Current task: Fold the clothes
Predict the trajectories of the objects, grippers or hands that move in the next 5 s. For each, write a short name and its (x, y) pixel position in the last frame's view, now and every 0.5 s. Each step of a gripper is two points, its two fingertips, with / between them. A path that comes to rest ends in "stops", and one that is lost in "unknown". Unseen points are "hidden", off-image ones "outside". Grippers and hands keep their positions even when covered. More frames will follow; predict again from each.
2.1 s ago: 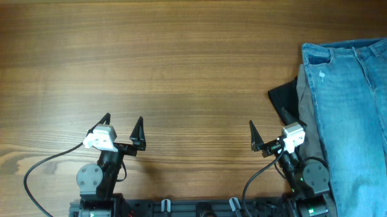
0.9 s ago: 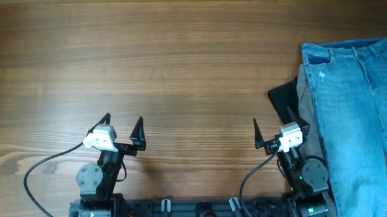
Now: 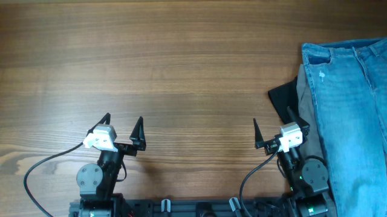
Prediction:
light blue jeans: (353, 124) (353, 124) (353, 124) (353, 124) (353, 124) (353, 124) (353, 124) (356, 124) (353, 124) (356, 116) (322, 116)
robot's left gripper: (109, 114)/(139, 117) (110, 114)/(139, 117) (109, 111)/(139, 115) (102, 95)/(133, 88) (108, 97)/(137, 86) (114, 98)/(141, 86) (115, 99)/(141, 87) (114, 99)/(141, 87) (114, 99)/(141, 87) (117, 97)/(140, 87) (72, 63)/(106, 56)
robot's right gripper: (254, 119)/(286, 108) (254, 120)/(286, 108) (251, 121)/(282, 105) (227, 87)/(252, 77) (288, 38)/(312, 49) (296, 49)/(313, 58) (309, 60)/(309, 61) (305, 37)/(325, 45) (297, 51)/(309, 55) (338, 26)/(339, 27) outside

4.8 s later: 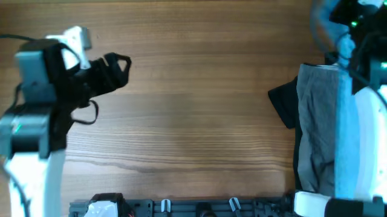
light blue jeans: (360, 105) (264, 132) (236, 130) (236, 130) (237, 130) (156, 93) (134, 84) stops
robot's left gripper: (105, 69)/(128, 61) (14, 88)/(62, 77) (80, 52)/(114, 43) (138, 61)/(152, 59) (149, 59)/(149, 59) (46, 28)/(51, 25) (5, 53)/(22, 36) outside/(2, 53) outside/(3, 105) (1, 128)/(8, 113) (6, 116)/(7, 115)
robot's right gripper: outside (104, 86)/(130, 58) (242, 21)/(281, 16) (238, 53)/(274, 54) (232, 55)/(266, 58) (232, 58)/(267, 61) (240, 59)/(274, 65) (242, 99)/(270, 108) (239, 100)/(263, 108) (238, 97)/(262, 105) (240, 97)/(265, 106)

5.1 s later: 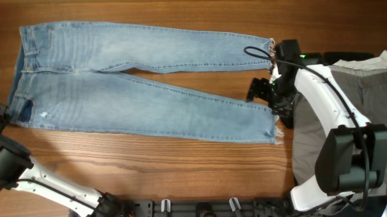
light blue jeans: (131, 83) (130, 84) (138, 87) (158, 92) (146, 98) (134, 99) (134, 97) (130, 94) (129, 94) (127, 94) (126, 95)
robot's left gripper: (8, 118)/(8, 118) (0, 126)/(0, 126) (1, 127)/(1, 127) outside outside (3, 158)/(3, 157) (2, 156)/(2, 154) (2, 155)/(2, 153) (2, 155)/(3, 152) (1, 156)/(2, 151) outside/(1, 138)
robot's right gripper: (247, 101)/(272, 112) (267, 133)/(279, 141) (276, 139)/(276, 140) (323, 77)/(324, 77) (300, 39)/(300, 39) (275, 33)/(275, 33) (255, 27)/(255, 28) outside (257, 1)/(257, 1) (242, 2)/(261, 16) (250, 31)/(277, 37)

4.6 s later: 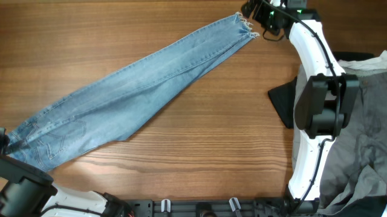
light blue jeans: (126, 95) (126, 95) (125, 95) (124, 95) (109, 100) (100, 102) stops
robot's left gripper: (1, 156)/(2, 150) outside/(1, 133) (18, 136)/(18, 136) (105, 116)/(105, 116) (51, 136)/(51, 136) (55, 133)/(58, 129) (55, 134)/(59, 129) stops
robot's right gripper: (241, 10)/(262, 23) (250, 26)/(278, 32) (244, 36)/(268, 43) (243, 37)/(268, 47) (243, 37)/(263, 43) (214, 52)/(227, 55) (215, 51)/(220, 52) (212, 46)/(212, 46) (210, 16)/(210, 16) (215, 25)/(236, 30) (214, 47)/(228, 49)

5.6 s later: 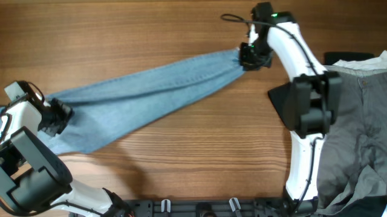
light blue jeans: (109, 107) (108, 106) (108, 106) (109, 104) (109, 104) (109, 104) (110, 102) (110, 102) (111, 102) (113, 102) (115, 102)
robot's left gripper: (67, 124)/(73, 115) (85, 107)/(92, 101) (75, 104)/(86, 95) (74, 109)/(85, 100) (74, 109)/(85, 100) (73, 109)/(85, 99) (72, 110)/(85, 100) (74, 112)/(86, 102) stops
robot's right gripper: (244, 68)/(245, 69) (237, 70)/(245, 72) (228, 79)/(228, 79) (209, 62)/(211, 63) (171, 85)/(171, 85) (169, 86)/(169, 85) (203, 51)/(211, 49) (246, 51)/(256, 54) (239, 62)/(245, 63) (246, 64)/(247, 64) (256, 60)/(272, 64)

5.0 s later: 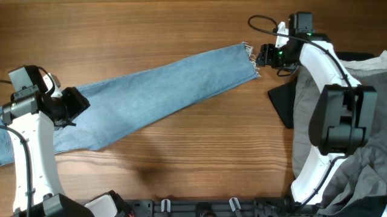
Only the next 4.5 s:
light blue jeans: (115, 102) (157, 91) (199, 79) (227, 72) (201, 80) (197, 81) (192, 82) (186, 83) stops
robot's left gripper: (73, 113)/(87, 101) (60, 108)/(78, 93) (59, 112)/(79, 97) stops
robot's right gripper: (256, 60)/(272, 64) (242, 70)/(251, 73) (264, 64)/(265, 64) (306, 16)/(307, 16) (194, 43)/(195, 42) (167, 67)/(167, 67) (144, 89)/(155, 85) (143, 88)/(154, 80) (130, 107)/(143, 94) (125, 101)/(139, 88)

